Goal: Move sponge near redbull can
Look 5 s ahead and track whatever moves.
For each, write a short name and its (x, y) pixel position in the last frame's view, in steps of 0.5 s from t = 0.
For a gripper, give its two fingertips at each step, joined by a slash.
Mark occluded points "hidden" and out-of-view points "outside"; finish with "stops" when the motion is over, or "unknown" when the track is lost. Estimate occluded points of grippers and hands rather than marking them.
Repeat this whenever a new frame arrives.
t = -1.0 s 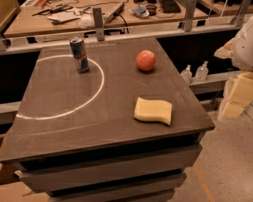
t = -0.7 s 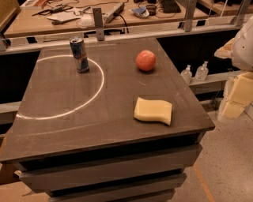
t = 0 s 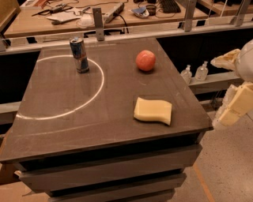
yellow sponge: (153, 111) (153, 111) (153, 111) (153, 111) (153, 111) (152, 111) (149, 99) (143, 80) (130, 57) (114, 49) (102, 55)
robot gripper: (212, 62)/(215, 126) (198, 71)/(201, 131) (186, 78)/(186, 135) (176, 85)/(173, 137) (166, 91)/(163, 131) (157, 96)/(155, 121) (153, 87)/(152, 104) (148, 70)/(145, 83) (136, 48)/(130, 58) (119, 40)/(114, 50) (107, 47)/(101, 56)

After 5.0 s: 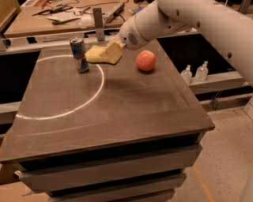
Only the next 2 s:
yellow sponge: (102, 55) (99, 63) (94, 71) (93, 75) (93, 78)
robot gripper: (107, 47)/(101, 56) (103, 55)/(98, 64) (98, 63)/(93, 71) (100, 63)/(93, 78) (111, 54)/(96, 86)

